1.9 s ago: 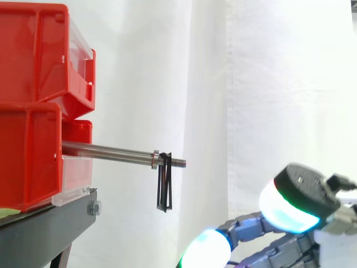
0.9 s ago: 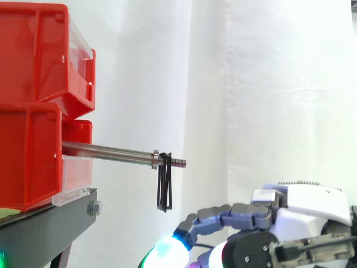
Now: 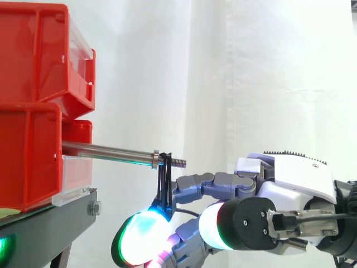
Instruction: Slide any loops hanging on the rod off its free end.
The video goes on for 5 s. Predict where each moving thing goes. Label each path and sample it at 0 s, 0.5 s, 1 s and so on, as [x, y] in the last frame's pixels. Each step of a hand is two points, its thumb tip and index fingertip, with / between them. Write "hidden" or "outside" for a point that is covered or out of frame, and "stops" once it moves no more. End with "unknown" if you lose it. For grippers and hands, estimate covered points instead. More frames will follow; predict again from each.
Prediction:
black rectangular loop: [162, 182] [162, 182] [162, 182] [162, 182] [162, 182] [162, 182] [162, 182] [163, 182] [169, 181] [175, 179] [175, 178]
black rectangular loop: [165, 183] [165, 183] [165, 183] [165, 183] [165, 183] [165, 183] [165, 183] [166, 183] [170, 181] [176, 179] [177, 179]
black rectangular loop: [168, 183] [168, 183] [168, 183] [168, 183] [168, 183] [168, 183] [168, 183] [168, 183] [172, 181] [178, 179] [179, 179]
robot hand with glowing fingertips: [208, 228]/[141, 243] [194, 204]/[142, 223] [197, 191]/[141, 215] [197, 190]/[135, 217] [193, 199]/[130, 228] [190, 177]/[124, 210] [190, 177]/[127, 207] [191, 187]/[133, 212] [189, 193]/[148, 208] [186, 193]/[163, 205] [187, 186]/[165, 205]

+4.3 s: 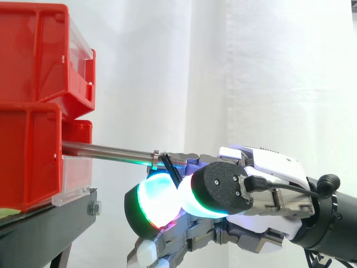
black rectangular loop: [175, 180] [175, 179] [175, 178] [173, 179] [171, 180] [172, 180] [172, 180] [173, 179] [170, 179] stops
robot hand with glowing fingertips: [185, 197]/[162, 204] [187, 189]/[164, 205] [188, 181]/[166, 205] [188, 189]/[166, 212] [189, 197]/[166, 219] [189, 201]/[171, 221] [194, 201]/[175, 219] [196, 195]/[174, 213] [193, 201]/[172, 217] [185, 195]/[169, 212] [183, 195]/[169, 215]

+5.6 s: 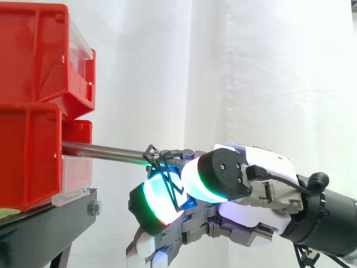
black rectangular loop: [168, 174] [167, 175] [168, 177] [173, 194] [178, 210] [215, 222] [244, 205] [254, 167] [251, 152] [240, 140] [217, 203]
black rectangular loop: [173, 180] [175, 182] [176, 184] [184, 204] [191, 224] [228, 228] [259, 206] [267, 166] [262, 146] [260, 115] [253, 115]
black rectangular loop: [179, 181] [178, 182] [178, 184] [186, 204] [194, 224] [230, 227] [262, 205] [269, 165] [265, 144] [266, 112] [258, 109]
steel rod with threaded end: [124, 156] [124, 156] [124, 156] [124, 166] [125, 176] [127, 170] [127, 165] stops
robot hand with glowing fingertips: [188, 181]/[167, 203] [180, 189]/[167, 205] [179, 193]/[167, 212] [190, 211]/[179, 229] [200, 229]/[192, 246] [236, 224]/[228, 245] [268, 201]/[263, 225] [274, 159]/[269, 182] [271, 141]/[264, 162] [274, 121]/[256, 131] [269, 114]/[254, 126]

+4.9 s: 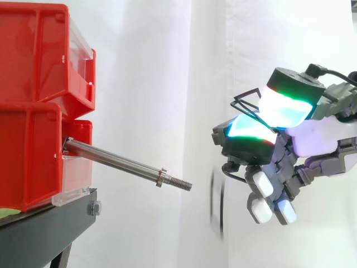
black rectangular loop: [254, 115] [251, 113] [246, 109] [243, 108] [239, 111] [238, 111] [239, 111] [243, 109] [244, 106] [247, 109] [246, 110]
black rectangular loop: [259, 109] [255, 107] [247, 107] [244, 105] [243, 108] [240, 109] [246, 107] [246, 107] [245, 104] stops
robot hand with glowing fingertips: [270, 115]/[254, 126] [267, 112]/[251, 123] [251, 100]/[246, 121] [247, 97]/[245, 120] [243, 94]/[243, 121] [239, 97]/[242, 122] [249, 101]/[243, 121] [244, 93]/[244, 120] [239, 93]/[242, 116] [249, 96]/[241, 115] [244, 90]/[241, 115]

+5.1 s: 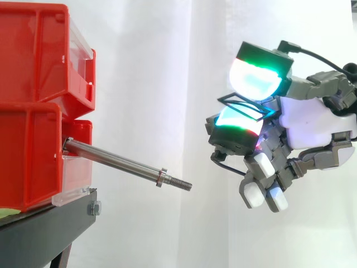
black rectangular loop: [246, 109] [247, 112] [249, 115] [250, 117] [249, 108] [251, 121] [252, 123] [256, 125] [260, 130] [262, 135] hidden
black rectangular loop: [247, 104] [248, 106] [250, 107] [250, 107] [248, 106] [250, 111] [250, 108] stops
robot hand with glowing fingertips: [242, 88]/[242, 115] [247, 91]/[242, 115] [252, 95]/[242, 114] [253, 96]/[243, 114] [239, 93]/[243, 114] [254, 98]/[243, 114] [247, 93]/[243, 114] [242, 92]/[243, 114] [242, 92]/[243, 114] [240, 88]/[243, 114] [237, 89]/[243, 114]

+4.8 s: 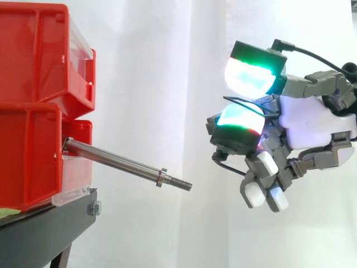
black rectangular loop: [251, 107] [251, 107] [251, 121] [252, 125] [257, 133] [260, 134] [266, 124] [270, 112] [268, 111] [268, 111] [269, 104]
robot hand with glowing fingertips: [238, 87]/[243, 114] [237, 92]/[243, 114] [238, 100]/[243, 125] [238, 96]/[242, 126] [237, 104]/[241, 125] [237, 106]/[242, 125] [238, 103]/[245, 119] [239, 96]/[249, 114] [240, 85]/[250, 113] [248, 88]/[250, 113] [246, 93]/[250, 112]

